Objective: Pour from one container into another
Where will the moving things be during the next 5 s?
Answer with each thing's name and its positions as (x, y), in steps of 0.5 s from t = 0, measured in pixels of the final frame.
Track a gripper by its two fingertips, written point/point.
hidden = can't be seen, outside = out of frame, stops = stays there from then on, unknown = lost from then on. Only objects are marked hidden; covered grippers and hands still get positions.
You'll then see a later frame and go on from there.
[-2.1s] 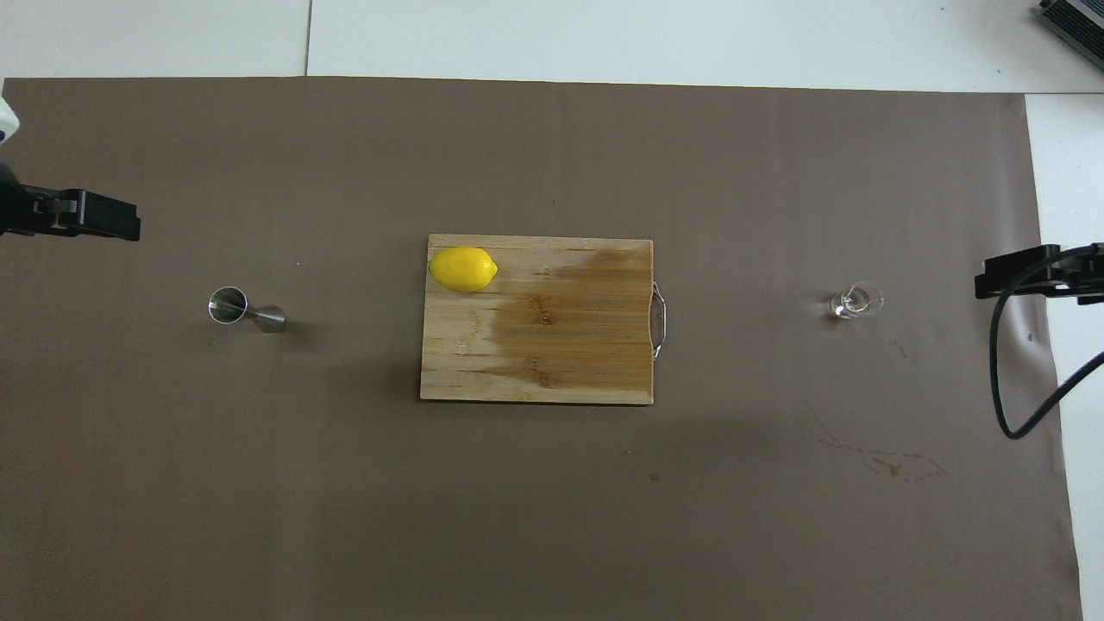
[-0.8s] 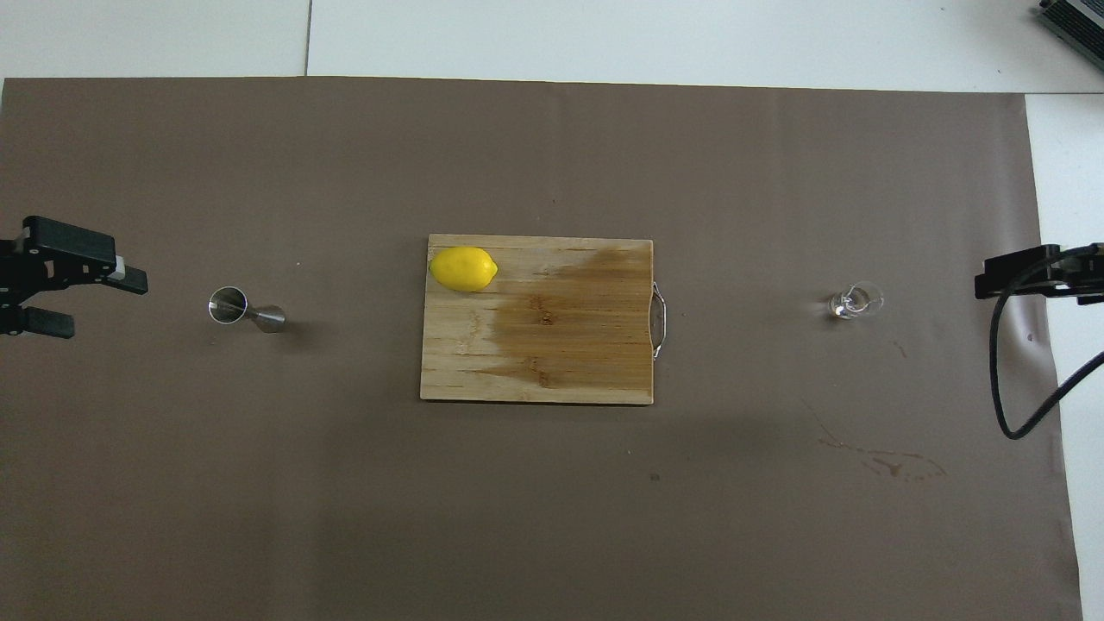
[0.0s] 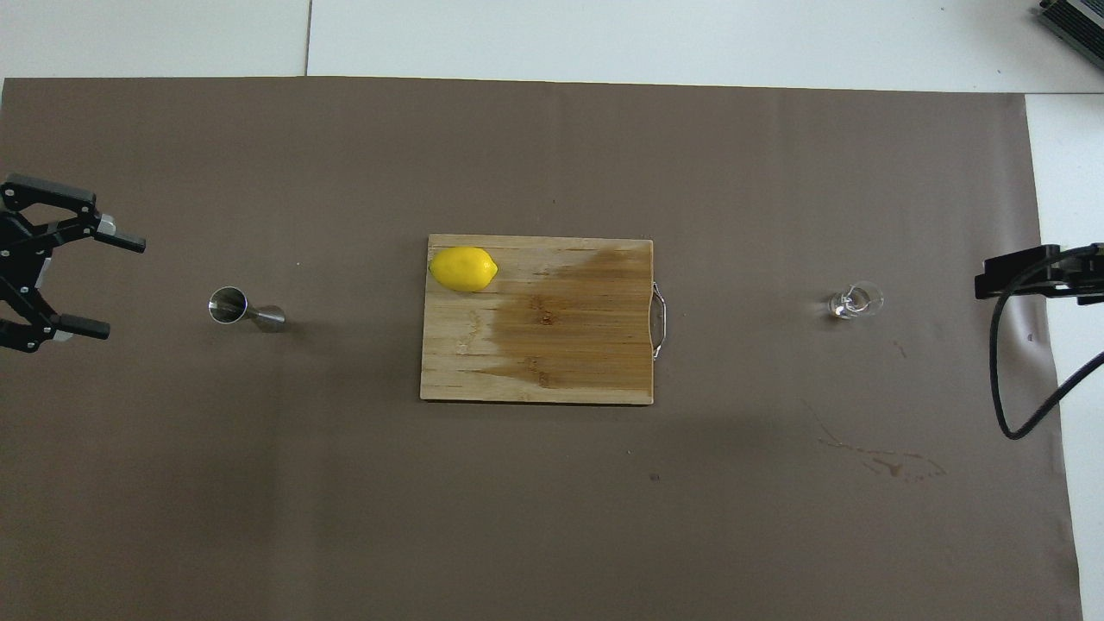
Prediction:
robot's left gripper: (141, 251)/(108, 330) (136, 234)/(116, 323) (146, 239)/(135, 322) (168, 244)/(159, 321) (181, 247)/(176, 320) (200, 263)/(197, 331) (214, 272)/(211, 338) (227, 274)/(224, 339) (230, 274)/(228, 339) stops

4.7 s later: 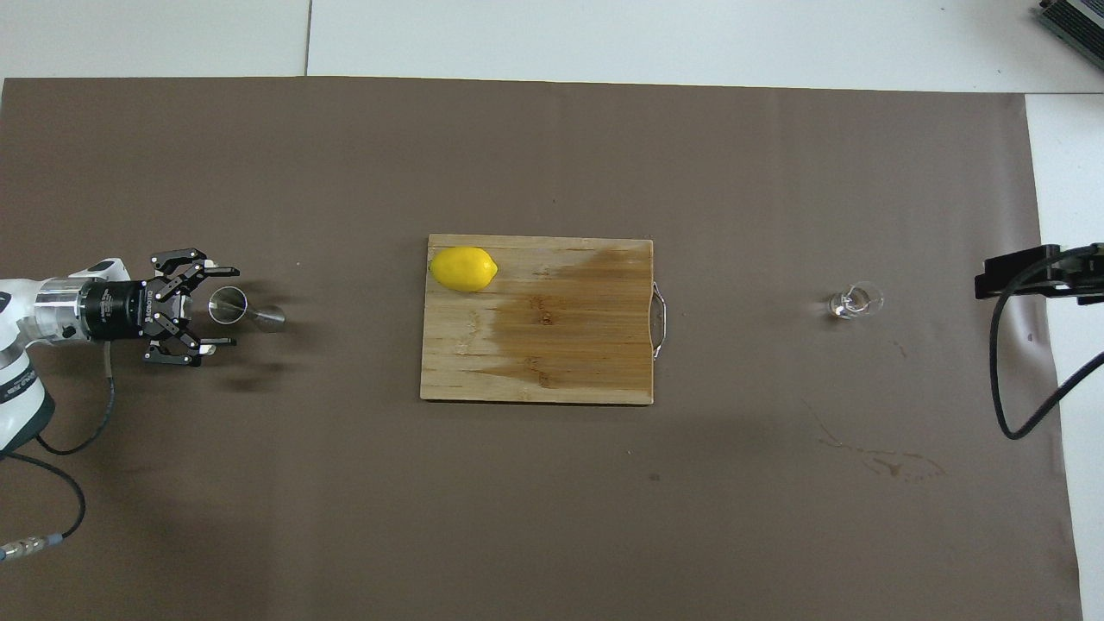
steel jigger: (245, 310) (245, 310) (245, 310) (245, 310) (245, 310) (245, 310) (245, 310) (250, 305) (274, 293) (341, 269) (377, 265)
robot's left gripper: (238, 276)/(235, 340) (238, 275)/(234, 338) (237, 273)/(233, 337) (237, 272)/(233, 336) (240, 275)/(237, 333) (243, 280)/(240, 327) (245, 285)/(244, 320) (247, 285)/(245, 319) (267, 275)/(265, 310) (344, 246)/(341, 284) (411, 241)/(409, 280)

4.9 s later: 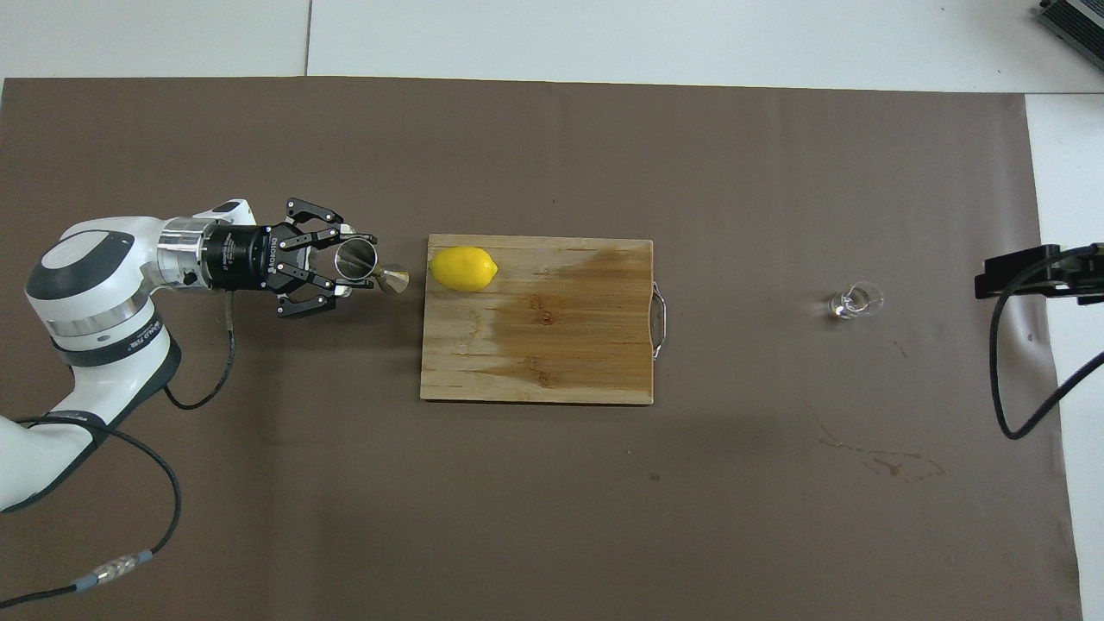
steel jigger: (369, 266) (403, 264) (490, 275) (548, 288) (550, 297) (548, 308) stops
robot's left gripper: (394, 240)/(392, 280) (473, 247)/(472, 287) (542, 259)/(545, 296) (558, 277)/(561, 313) (556, 286)/(560, 321) (555, 289)/(559, 324) (548, 278)/(555, 336) (538, 268)/(546, 333) (492, 257)/(488, 324) (418, 251)/(397, 315) (361, 242)/(315, 290)

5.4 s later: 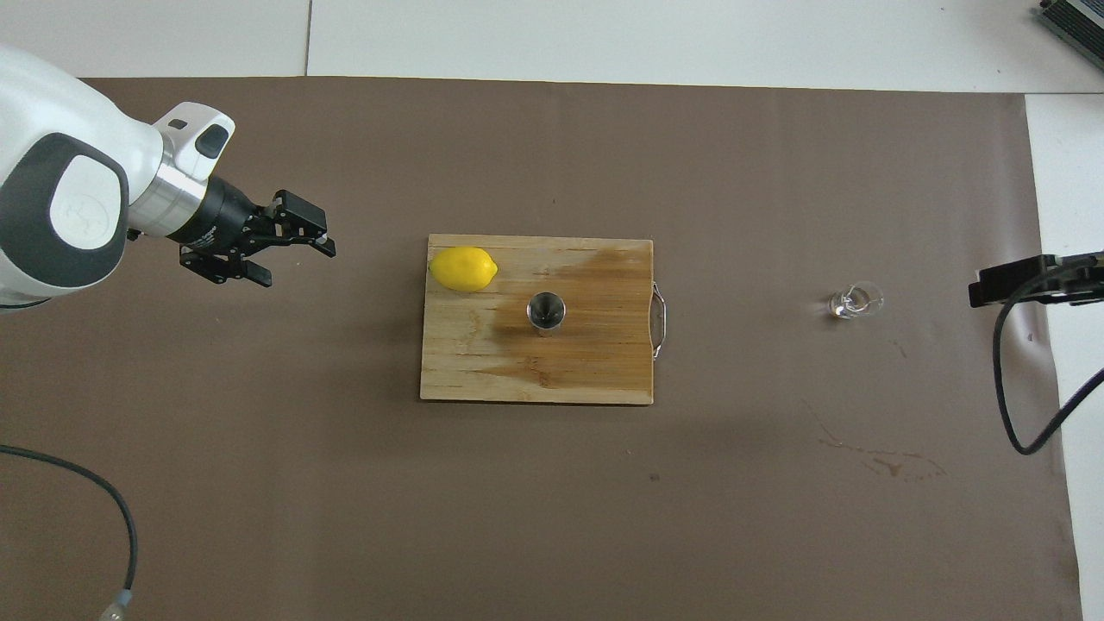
robot's left gripper: (311, 252)/(249, 269) (248, 243)/(173, 235) (204, 240)/(121, 226) (178, 265)/(92, 251) (146, 293)/(58, 281) (98, 288)/(5, 281) stops
robot's right gripper: (1060, 289)/(969, 298) (1018, 282)/(961, 321) (965, 276)/(948, 331) (915, 274)/(911, 330) (881, 265)/(878, 320) (869, 271)/(869, 326) (864, 273)/(863, 327) (855, 271)/(853, 324) (849, 271)/(848, 323) stops

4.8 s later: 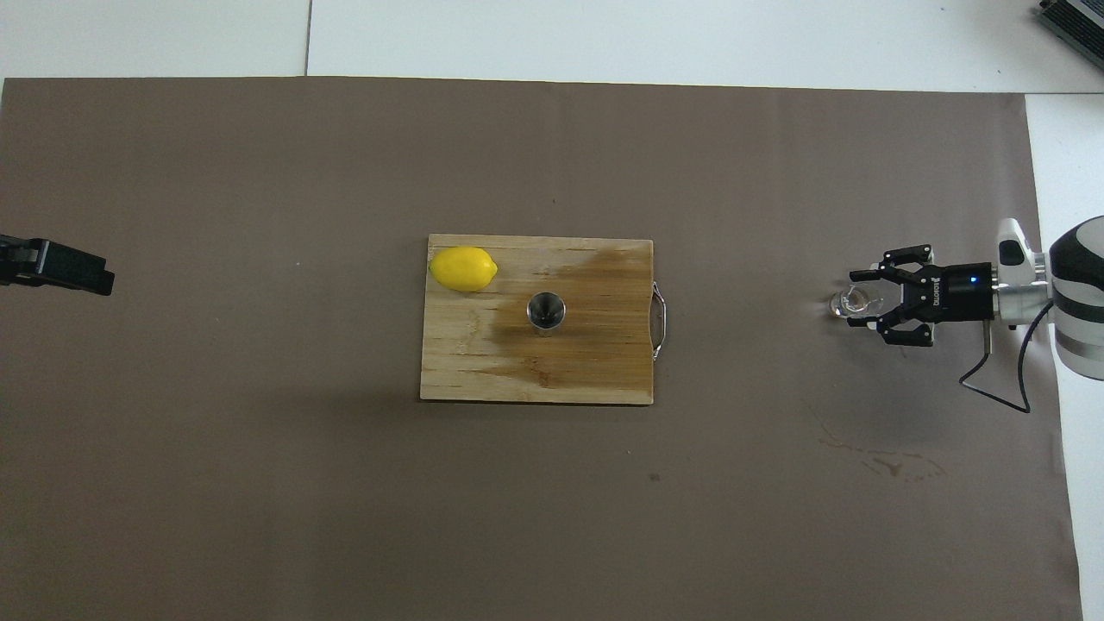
clear shot glass: (857, 302) (857, 302) (856, 300) (854, 298) (825, 265) (756, 262) (666, 270) (597, 280) (573, 292) (568, 297) (566, 302)
robot's right gripper: (850, 278)/(848, 319) (845, 282)/(844, 318) (840, 286)/(839, 314) (834, 273)/(834, 304) (793, 248)/(794, 283) (698, 252)/(698, 287) (624, 258)/(621, 293) (594, 269)/(590, 305) (580, 282)/(573, 317) (576, 289)/(568, 324) (574, 293)/(564, 328)

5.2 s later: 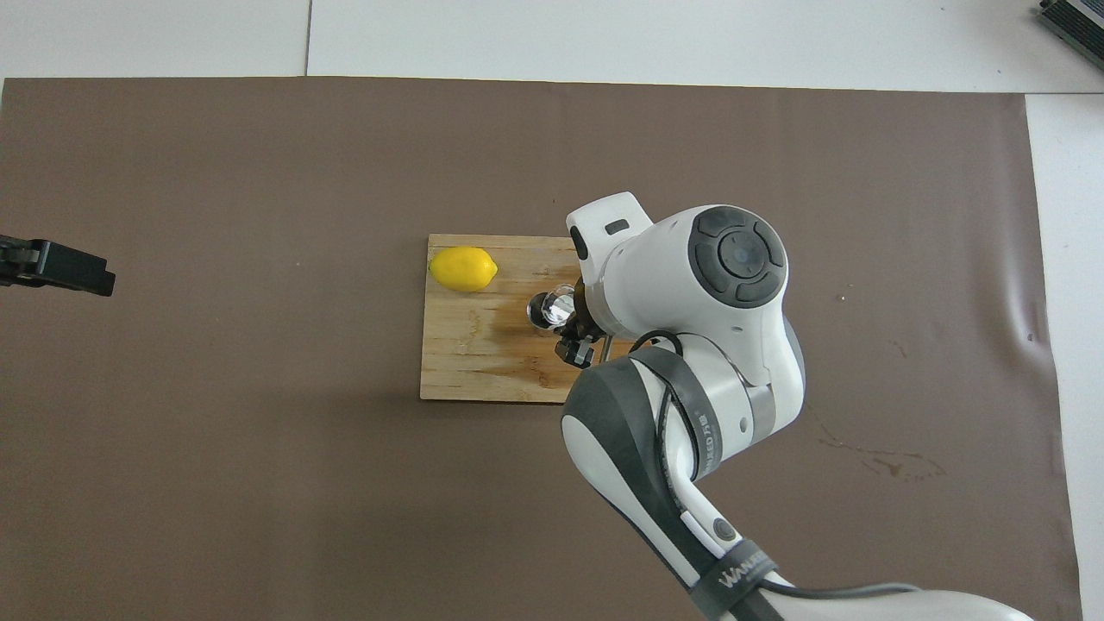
robot's right gripper: (577, 297)/(564, 331) (583, 300)/(570, 334) (580, 305)/(566, 340) (590, 315)/(577, 349) (592, 310)/(578, 345) (583, 296)/(567, 328) (586, 292)/(571, 324) (583, 299)/(568, 332) (591, 302)/(576, 336) stops

